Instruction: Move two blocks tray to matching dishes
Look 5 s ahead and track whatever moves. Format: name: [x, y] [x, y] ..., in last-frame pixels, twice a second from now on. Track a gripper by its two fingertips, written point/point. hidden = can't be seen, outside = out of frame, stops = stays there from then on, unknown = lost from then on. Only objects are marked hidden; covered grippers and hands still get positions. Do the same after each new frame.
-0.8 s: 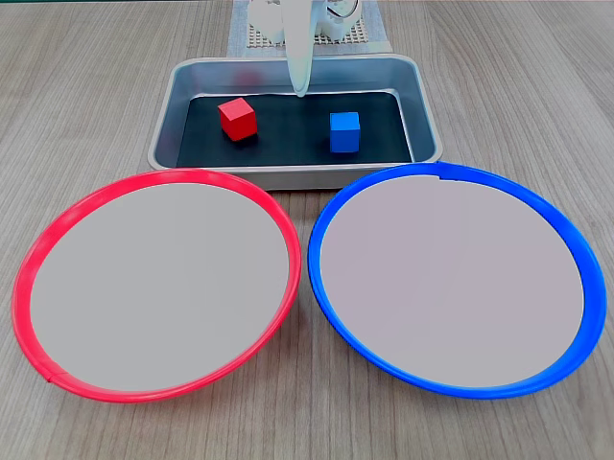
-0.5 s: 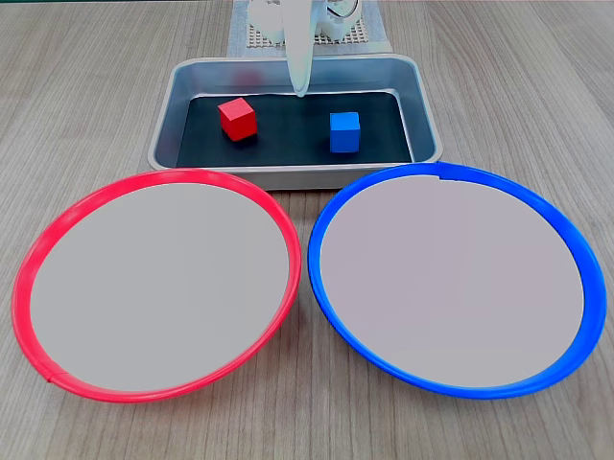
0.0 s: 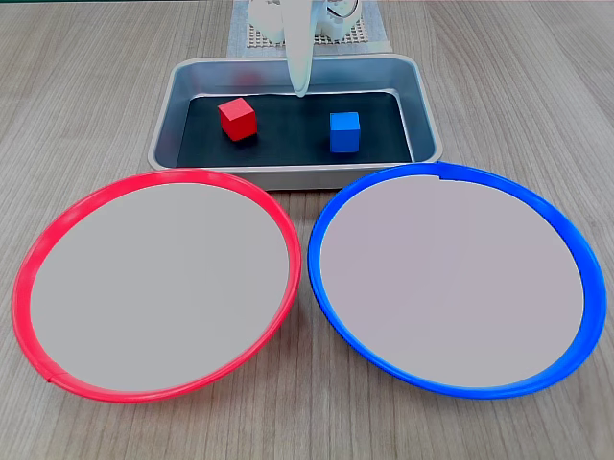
red cube: [237, 120] [237, 120] [237, 120] [237, 120] [237, 120] [237, 120] [237, 120] [237, 120] [237, 120] [237, 120] [244, 133]
blue cube: [344, 132] [344, 132] [344, 132] [344, 132] [351, 119] [358, 107] [395, 186] [441, 299] stops
white robot gripper: [300, 96]/[300, 91] [300, 96]/[300, 91] [300, 83]/[308, 85] [300, 70]/[316, 80] [321, 80]/[338, 92] [342, 89]/[361, 103] [382, 153]/[420, 173] [389, 199]/[439, 221] [233, 80]/[245, 91] [227, 118]/[247, 136] [235, 136]/[251, 158]

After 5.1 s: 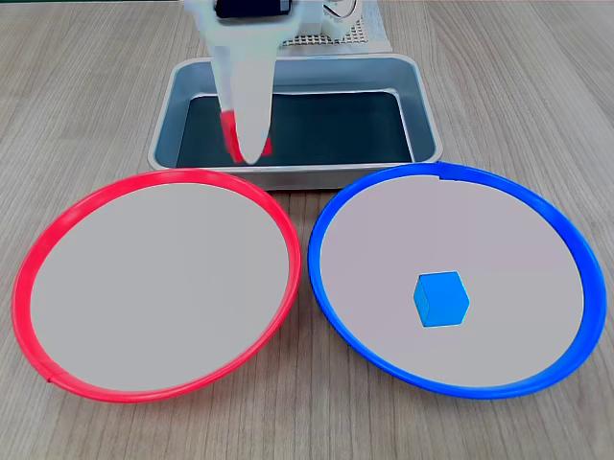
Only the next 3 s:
red cube: [246, 135] [180, 261] [161, 330] stops
white robot gripper: [237, 140]/[251, 163] [178, 264]/[184, 292] [177, 223]/[175, 242] [260, 141]/[259, 143] [304, 94]/[304, 85] stops

